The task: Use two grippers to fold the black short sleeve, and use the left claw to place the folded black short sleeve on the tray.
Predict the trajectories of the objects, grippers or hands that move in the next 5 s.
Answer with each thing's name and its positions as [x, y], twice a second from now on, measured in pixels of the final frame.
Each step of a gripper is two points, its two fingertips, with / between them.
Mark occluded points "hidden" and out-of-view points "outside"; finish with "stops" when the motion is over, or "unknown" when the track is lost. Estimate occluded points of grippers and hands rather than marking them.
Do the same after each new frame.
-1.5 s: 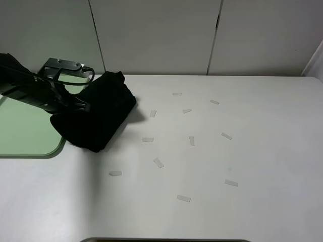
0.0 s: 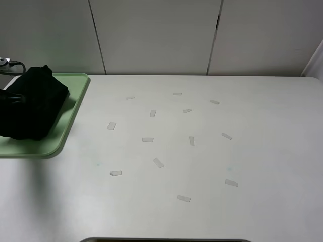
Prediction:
left gripper: [25, 98]/[24, 103] [18, 85]/[16, 94] outside outside outside outside outside outside outside outside outside

